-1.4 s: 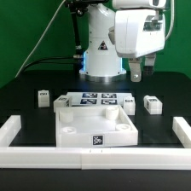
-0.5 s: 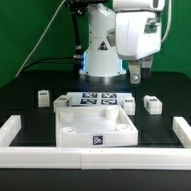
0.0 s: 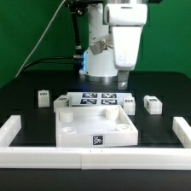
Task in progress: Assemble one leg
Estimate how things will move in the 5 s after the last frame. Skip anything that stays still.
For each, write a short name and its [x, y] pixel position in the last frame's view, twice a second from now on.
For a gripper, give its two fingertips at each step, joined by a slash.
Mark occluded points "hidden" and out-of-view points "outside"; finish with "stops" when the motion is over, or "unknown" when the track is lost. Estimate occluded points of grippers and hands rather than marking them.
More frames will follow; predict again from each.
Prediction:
white square tabletop: [95, 126] [95, 126] [95, 126] [95, 126] [94, 126] [94, 127] [95, 128] [108, 130] [129, 133] [141, 135] [142, 135]
gripper: [122, 87]/[120, 81] [118, 89]/[117, 82] [102, 99]/[99, 91] [92, 116]/[89, 105] [91, 113]/[90, 107] [91, 110]/[90, 110] [91, 110]/[91, 110] [109, 112]/[109, 111] [130, 117]/[129, 116] [140, 119]/[140, 118] [140, 122]/[138, 115]

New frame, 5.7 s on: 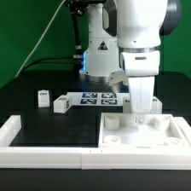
white table leg: [153, 105] [153, 105] [153, 105] [153, 105] [153, 105] [153, 105] [153, 105] [154, 105] [155, 105] [157, 100] [159, 87]
gripper: [140, 121]/[139, 110] [142, 102]/[145, 94] [137, 102]/[149, 94] [139, 100]/[162, 96] [141, 100]/[165, 96] [143, 96]/[167, 93] [144, 102]/[167, 98] [144, 104]/[166, 100] [150, 103]/[160, 101] [152, 98]/[162, 96] [153, 84]/[164, 82]

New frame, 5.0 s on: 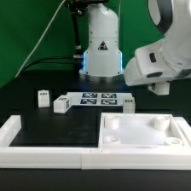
white table leg: [159, 87] [162, 86] [163, 81] [163, 81] [160, 83] [163, 86] [169, 97] [169, 100] [179, 106] [178, 112] [177, 117]
gripper: [153, 84]/[164, 82] [154, 89]/[165, 87] [158, 79]/[170, 78] [155, 78]/[167, 77] [152, 81]/[165, 80] [155, 81]/[168, 80] [159, 97]/[173, 95] [158, 97]/[172, 96] [170, 104]/[184, 102] [169, 110]/[183, 108] [168, 115]/[182, 113]

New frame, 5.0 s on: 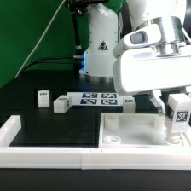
white table leg: [177, 117] [176, 119] [176, 122] [175, 124] stops
gripper: [168, 115]/[182, 113] [166, 121]/[180, 119] [165, 123]/[183, 120] [159, 123]/[189, 119] [159, 110]/[189, 106] [164, 111]/outside [151, 111]/[183, 104] [152, 111]/[183, 104] [159, 115]/outside [161, 121]/outside [169, 120]/[184, 116]

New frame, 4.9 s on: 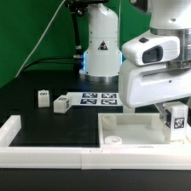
gripper: [169, 120]/[184, 116] [169, 119]/[185, 117] [169, 118]/[185, 120] [177, 116]/[188, 121] [170, 114]/outside [162, 120]/outside [163, 123]/outside [171, 121]/[186, 118] [170, 120]/[187, 120] [173, 118]/[186, 123] [169, 116]/outside

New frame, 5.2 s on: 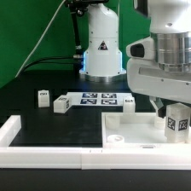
gripper: [165, 117]/outside [163, 122]/outside [164, 125]/outside [172, 123]/[185, 120] [168, 121]/[185, 123] [171, 119]/[183, 125] [167, 117]/outside [165, 120]/outside [164, 124]/outside [173, 122]/[187, 120] [170, 121]/[187, 122]

